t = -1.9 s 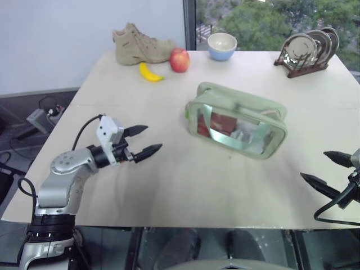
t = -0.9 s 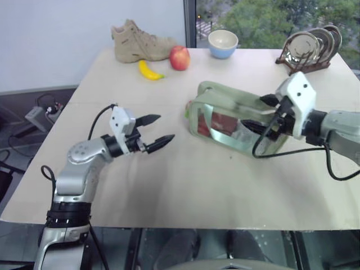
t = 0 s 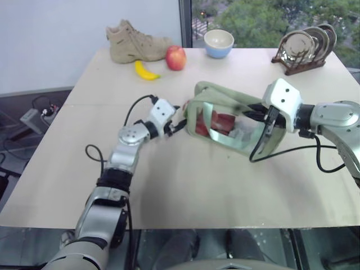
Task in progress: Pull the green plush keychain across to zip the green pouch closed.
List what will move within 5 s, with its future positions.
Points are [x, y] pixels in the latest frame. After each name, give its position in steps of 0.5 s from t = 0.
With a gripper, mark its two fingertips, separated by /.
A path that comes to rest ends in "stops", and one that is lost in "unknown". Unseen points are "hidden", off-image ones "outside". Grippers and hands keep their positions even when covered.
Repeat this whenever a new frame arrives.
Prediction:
green plush keychain: [187, 109] [189, 81] [204, 79] [211, 79] [213, 80] [209, 76] [199, 77] [189, 86] [188, 95] [186, 104] [194, 78]
left gripper: [181, 106]/[188, 120] [182, 82]/[184, 87] [199, 75]/[200, 89] [195, 52]/[202, 71] [184, 97]/[190, 110] [188, 110]/[191, 115] [186, 107]/[194, 116] [188, 107]/[194, 115] [186, 105]/[191, 114] [184, 103]/[188, 114] [187, 81]/[189, 87]

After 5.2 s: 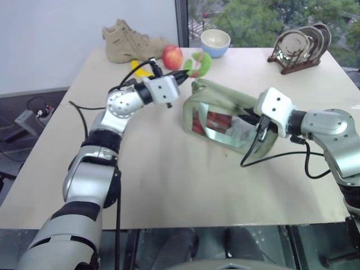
green zippered pouch: [231, 118] [229, 118] [230, 118] [231, 119] [232, 118] [234, 118] [235, 116] [237, 110] stops
green plush keychain: [198, 65] [217, 85] [216, 85] [217, 85] [220, 84] [222, 83] [222, 82] [222, 73] [216, 76] [220, 76] [222, 77]
left gripper: [188, 70]/[190, 74] [188, 53]/[196, 74] [179, 84]/[188, 98] [184, 106]/[191, 116] [187, 107]/[192, 114] [191, 109]/[194, 111] [192, 108]/[195, 111] [194, 108]/[197, 110] [197, 110]/[200, 112] [200, 111]/[203, 114] [200, 111]/[203, 113]
right gripper: [237, 116]/[243, 109] [236, 115]/[241, 108] [235, 116]/[241, 109] [234, 111]/[240, 103] [229, 96]/[235, 88] [224, 82]/[231, 74] [224, 86]/[226, 83] [228, 74]/[230, 71] [219, 79]/[223, 73] [213, 83]/[224, 70] [222, 77]/[224, 74]

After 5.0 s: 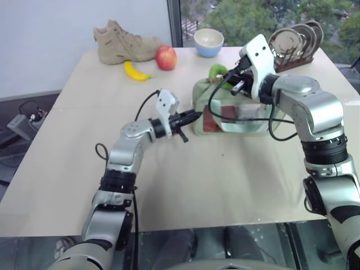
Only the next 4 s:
green plush keychain: [222, 77] [218, 62] [213, 47] [257, 48] [297, 84] hidden hidden hidden hidden
left gripper: [200, 111]/[203, 113] [201, 109]/[204, 111] [202, 107]/[205, 110] [198, 106]/[201, 108] [195, 106]/[197, 108] [195, 107]/[197, 109] [187, 110]/[190, 114] [167, 118]/[172, 125] [147, 126]/[155, 136]
right gripper: [222, 77]/[224, 74] [221, 55]/[224, 51] [217, 35]/[222, 30] [265, 43]/[268, 40] [299, 84]/[302, 82] [292, 113]/[295, 111] [287, 126]/[294, 121] [294, 142]/[310, 129] [300, 157]/[326, 138]

